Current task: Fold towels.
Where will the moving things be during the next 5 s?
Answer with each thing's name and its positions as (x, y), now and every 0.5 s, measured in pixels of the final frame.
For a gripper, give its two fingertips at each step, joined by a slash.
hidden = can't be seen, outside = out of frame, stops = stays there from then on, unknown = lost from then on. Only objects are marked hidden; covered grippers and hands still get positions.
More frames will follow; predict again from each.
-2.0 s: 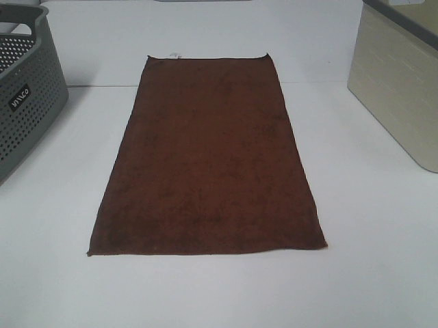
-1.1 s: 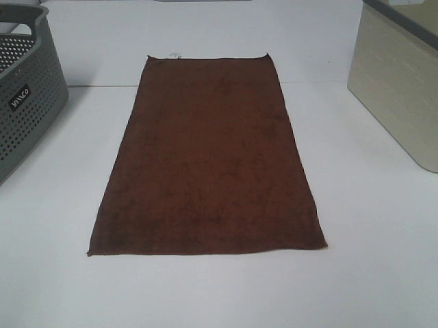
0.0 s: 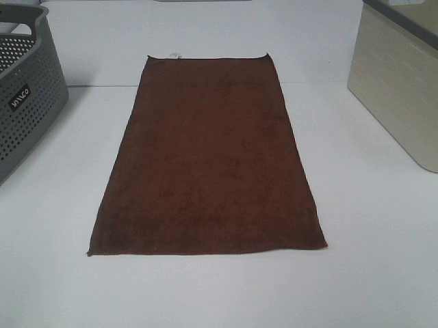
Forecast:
brown towel: (207, 160) (207, 160) (207, 160) (207, 160) (207, 160) (207, 160) (207, 160) (207, 160) (207, 160) (205, 162) (199, 186)
left gripper: outside outside outside outside outside outside (79, 170)/(47, 193) (117, 199)/(88, 217) (139, 205)/(116, 220) (130, 205)/(121, 213) (101, 242)/(98, 251)
right gripper: outside outside outside outside outside outside (360, 178)/(411, 189) (306, 200)/(345, 213) (279, 216)/(309, 226) (281, 215)/(291, 222) (303, 235)/(307, 244)

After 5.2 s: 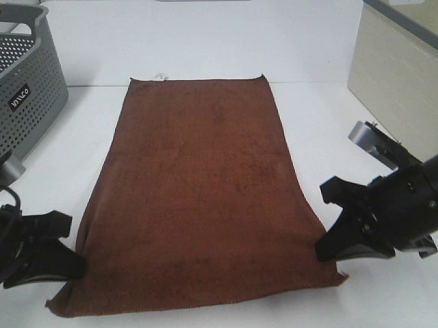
brown towel: (196, 200) (197, 181) (197, 162) (197, 144) (198, 138) (198, 131) stops
left gripper: (86, 265)/(82, 275) (101, 213)/(97, 221) (116, 161)/(112, 167) (131, 112)/(126, 116) (139, 96)/(124, 105) (147, 81)/(122, 95) (142, 90)/(109, 105) (131, 111)/(92, 126) (120, 132)/(74, 147) (123, 138)/(83, 152) (129, 142)/(95, 154)
right gripper: (316, 248)/(320, 258) (302, 199)/(305, 207) (288, 150)/(291, 156) (275, 103)/(278, 107) (269, 92)/(281, 98) (263, 82)/(284, 89) (265, 90)/(293, 100) (271, 108)/(307, 121) (276, 126)/(320, 143) (273, 135)/(312, 150) (268, 142)/(300, 155)

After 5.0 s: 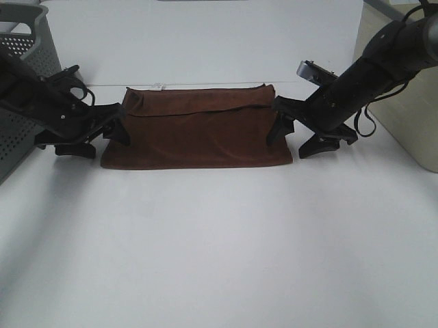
brown towel: (198, 128) (200, 128) (203, 141) (203, 174) (201, 148) (199, 146) (200, 146) (190, 146) (169, 143) (172, 136) (195, 144)
left gripper: (129, 142)/(95, 154) (129, 148)/(124, 153) (119, 150)/(115, 154) (108, 196)/(103, 200) (116, 130)/(112, 133) (127, 129)/(115, 134) (142, 129)/(101, 141) (130, 129)/(104, 138) (109, 115)/(105, 116) (156, 86)/(147, 89) (226, 98)/(197, 110)
right gripper: (268, 142)/(300, 155) (275, 152)/(280, 156) (295, 161)/(298, 165) (310, 196)/(314, 201) (292, 130)/(296, 133) (278, 128)/(288, 133) (265, 119)/(306, 135) (265, 119)/(307, 135) (266, 114)/(309, 131) (270, 92)/(317, 114) (268, 81)/(315, 105)

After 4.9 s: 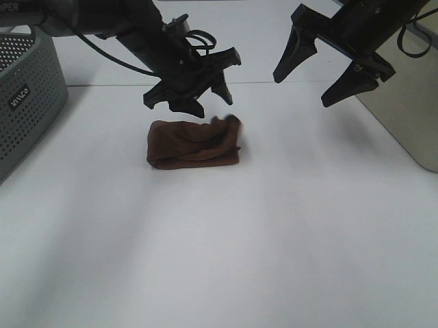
left gripper: (231, 103)/(203, 115) (194, 61)/(159, 77) (156, 18)/(116, 38) (153, 20)/(113, 39) (138, 15)/(93, 29) outside outside outside outside outside outside
right gripper: (276, 80)/(324, 104) (219, 85)/(260, 113) (162, 90)/(196, 122) (195, 108)/(227, 134) (229, 102)/(267, 125) (294, 68)/(349, 82) (387, 122)/(437, 140) outside outside outside outside

